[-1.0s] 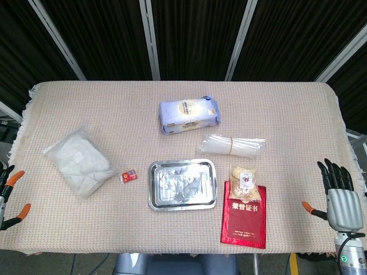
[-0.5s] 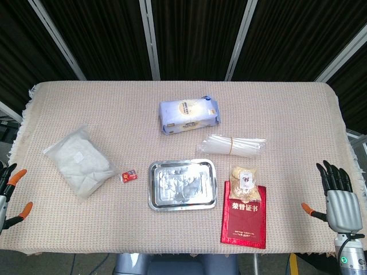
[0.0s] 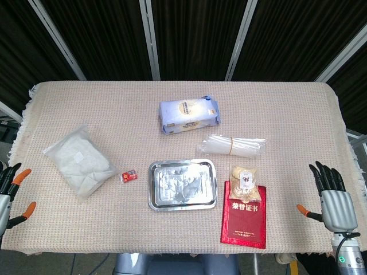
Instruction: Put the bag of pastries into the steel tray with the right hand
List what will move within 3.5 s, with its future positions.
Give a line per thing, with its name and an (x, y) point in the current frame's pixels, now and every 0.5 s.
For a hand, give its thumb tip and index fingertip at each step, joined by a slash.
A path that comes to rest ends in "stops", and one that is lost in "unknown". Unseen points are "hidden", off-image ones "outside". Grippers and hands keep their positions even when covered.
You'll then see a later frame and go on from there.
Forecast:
clear bag of pastries: (244, 184) (244, 184) (244, 184) (244, 184) (235, 183) (211, 183) (181, 183) (169, 183)
left robot hand: (35, 203)/(30, 170) (40, 200)/(37, 167) (41, 199)/(37, 167) (41, 200)/(38, 169) (40, 201)/(38, 170) stops
right robot hand: (298, 206)/(310, 165) (273, 203)/(274, 162) (255, 203)/(245, 165) (249, 203)/(238, 171) (238, 197)/(227, 173) (216, 191)/(205, 166) (192, 189)/(176, 158) (210, 181)/(198, 150)

